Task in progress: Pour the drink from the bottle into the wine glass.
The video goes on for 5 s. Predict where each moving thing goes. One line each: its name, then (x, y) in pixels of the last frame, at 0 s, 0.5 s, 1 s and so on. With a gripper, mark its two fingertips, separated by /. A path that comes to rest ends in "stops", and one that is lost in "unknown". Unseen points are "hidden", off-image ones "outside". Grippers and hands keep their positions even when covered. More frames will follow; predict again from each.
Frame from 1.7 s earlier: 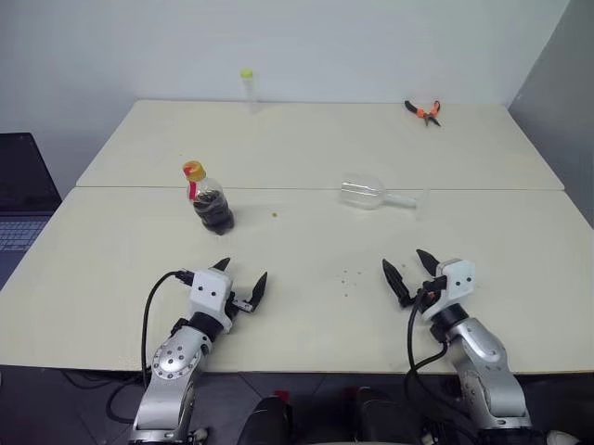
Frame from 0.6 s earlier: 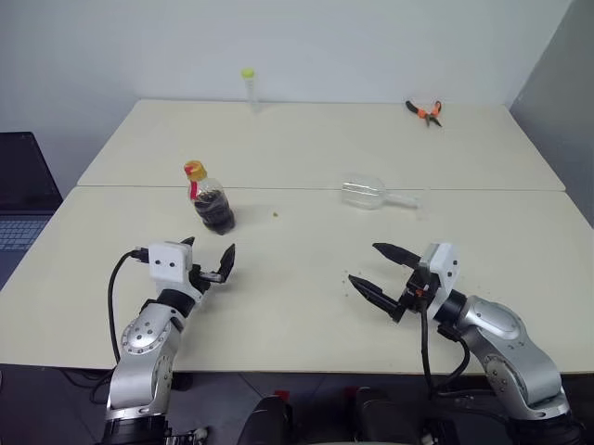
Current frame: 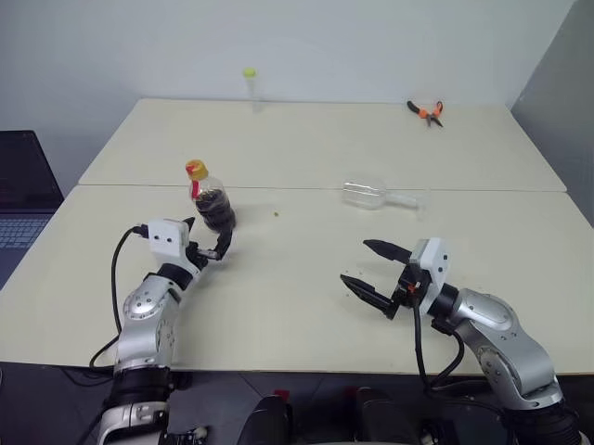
plastic bottle of dark drink: (210, 200) (210, 199) (211, 199) (225, 203) (277, 231) (321, 255) (333, 261) (338, 262) (344, 272) (343, 269) (339, 257)
yellow bottle cap: (194, 169) (195, 168) (196, 166) (213, 172) (274, 201) (326, 226) (340, 232) (344, 235) (351, 243) (352, 241) (348, 230)
left gripper: (195, 217)/(232, 224) (198, 205)/(237, 212) (202, 193)/(241, 200) (217, 195)/(249, 201) (276, 222)/(299, 235) (327, 245)/(342, 265) (338, 253)/(352, 274) (345, 254)/(360, 276) (353, 264)/(364, 287) (352, 261)/(362, 284) (342, 247)/(356, 268)
right gripper: (363, 241)/(340, 274) (359, 239)/(336, 273) (356, 238)/(333, 272) (356, 235)/(332, 269) (354, 221)/(328, 257) (352, 210)/(324, 248) (347, 214)/(322, 247) (340, 220)/(329, 235) (351, 229)/(347, 254) (361, 230)/(351, 259) (364, 219)/(338, 245)

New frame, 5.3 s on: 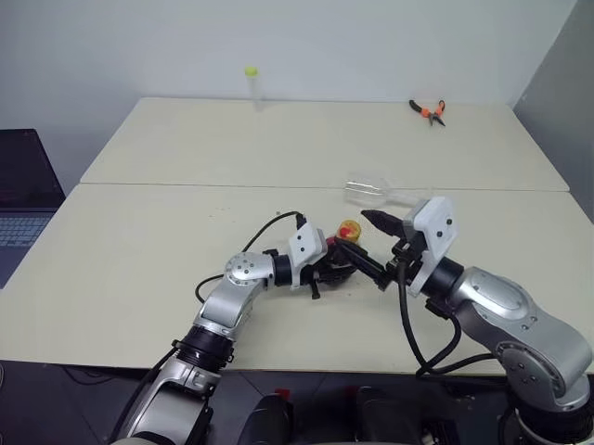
plastic bottle of dark drink: (340, 257) (342, 261) (345, 267) stops
yellow bottle cap: (350, 230) (352, 235) (355, 242) (355, 242) (362, 239) (362, 236) (357, 240) (362, 237) stops
left gripper: (343, 246)/(357, 267) (348, 250)/(361, 272) (351, 257)/(364, 278) (350, 261)/(360, 283) (354, 259)/(367, 281) stops
right gripper: (361, 211)/(334, 238) (352, 221)/(334, 241) (354, 229)/(346, 249) (368, 227)/(364, 259) (352, 200)/(329, 227) (379, 217)/(357, 244) (380, 204)/(356, 231) (364, 209)/(340, 236) (373, 223)/(351, 249) (365, 226)/(344, 250) (356, 222)/(335, 244)

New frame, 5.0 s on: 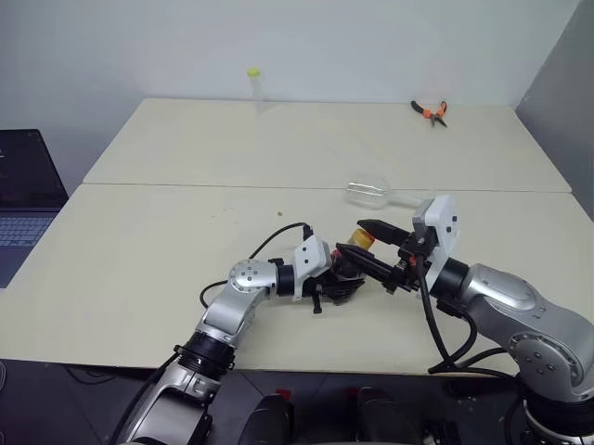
plastic bottle of dark drink: (349, 268) (348, 269) (347, 269) (342, 267) (336, 257) (249, 188) (217, 190) (199, 191) (199, 192) (194, 194) (194, 194)
yellow bottle cap: (363, 238) (366, 233) (377, 237) (430, 256) (445, 288) (343, 235) stops
left gripper: (354, 259)/(366, 281) (352, 260)/(364, 282) (351, 259)/(363, 281) (345, 257)/(358, 279) (338, 248)/(354, 269) (239, 180)/(269, 187) (203, 184)/(234, 186) (187, 186)/(229, 190) (183, 226)/(222, 231) (258, 213)/(288, 240) (279, 215)/(302, 248)
right gripper: (356, 222)/(335, 244) (359, 218)/(353, 225) (370, 223)/(365, 229) (420, 244)/(417, 248) (438, 273)/(427, 281) (375, 239)/(356, 263) (311, 217)/(291, 252) (311, 216)/(291, 250) (348, 221)/(326, 250) (401, 202)/(372, 233) (406, 191)/(384, 219)

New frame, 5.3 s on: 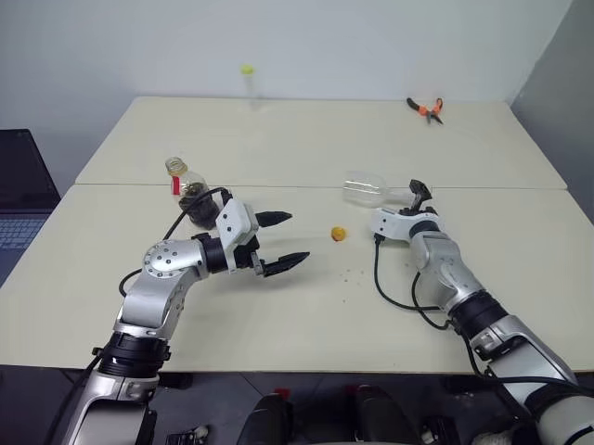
clear wine glass: (383, 193) (377, 192) (376, 189) (337, 195) (290, 200) (284, 205) (289, 207) (294, 207) (301, 206) stops
left gripper: (292, 216)/(310, 252) (287, 212)/(305, 247) (270, 210)/(292, 242) (244, 222)/(266, 252) (232, 227)/(255, 258) (231, 225)/(256, 255) (231, 224)/(255, 254) (230, 224)/(254, 254) (232, 224)/(257, 253) (228, 220)/(255, 248) (196, 217)/(233, 237)
right gripper: (409, 184)/(392, 210) (401, 188)/(392, 203) (393, 198)/(388, 205) (346, 218)/(338, 223) (302, 222)/(293, 226) (300, 222)/(286, 236) (309, 222)/(289, 243) (319, 222)/(295, 248) (320, 224)/(295, 250) (345, 224)/(320, 251) (355, 219)/(330, 253)

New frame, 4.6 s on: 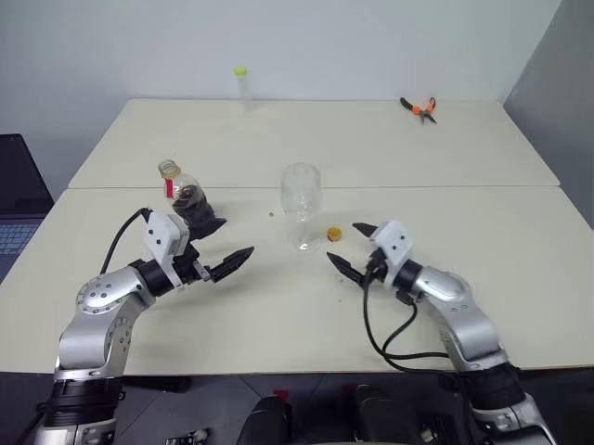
plastic bottle of dark drink: (189, 196) (192, 195) (194, 194) (194, 194) (198, 190) (241, 162) (260, 145) (268, 138) (270, 139) (274, 135) (273, 133)
yellow bottle cap: (334, 235) (337, 235) (340, 234) (340, 234) (340, 234) (343, 233) (343, 232) stops
left gripper: (227, 220)/(254, 247) (188, 217)/(227, 235) (170, 205)/(210, 218) (168, 195)/(210, 204) (182, 186)/(214, 193) (231, 159)/(256, 166) (257, 148)/(268, 141) (267, 144)/(274, 126) (269, 144)/(278, 123) stops
right gripper: (352, 223)/(327, 251) (355, 218)/(330, 254) (347, 218)/(324, 259) (344, 222)/(322, 264) (341, 218)/(318, 260) (345, 205)/(318, 244) (345, 188)/(313, 223) (340, 180)/(307, 212) (337, 180)/(304, 212) (336, 182)/(303, 214) (335, 187)/(303, 217)

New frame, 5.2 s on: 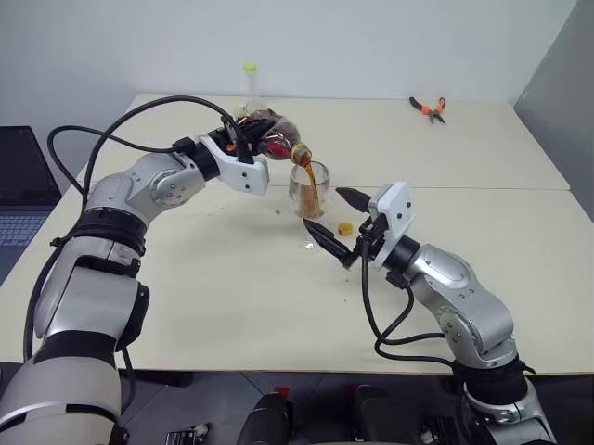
plastic bottle of dark drink: (272, 133) (270, 132) (266, 133) (266, 133) (268, 133) (273, 133) (257, 145) (225, 165) (194, 185) (196, 193) (194, 193)
left gripper: (266, 142)/(276, 120) (265, 142)/(273, 119) (261, 142)/(269, 120) (261, 142)/(268, 120) (262, 142)/(271, 119) (267, 142)/(275, 120) (248, 152)/(262, 136) (212, 167)/(234, 161) (176, 182)/(206, 186) (176, 194)/(210, 199) (174, 203)/(214, 210)
right gripper: (335, 189)/(303, 219) (345, 182)/(312, 211) (345, 183)/(313, 211) (346, 185)/(314, 216) (346, 186)/(314, 217) (345, 188)/(313, 217) (340, 191)/(308, 223) (330, 197)/(299, 232) (320, 202)/(291, 242) (326, 206)/(298, 247) (329, 210)/(303, 249)

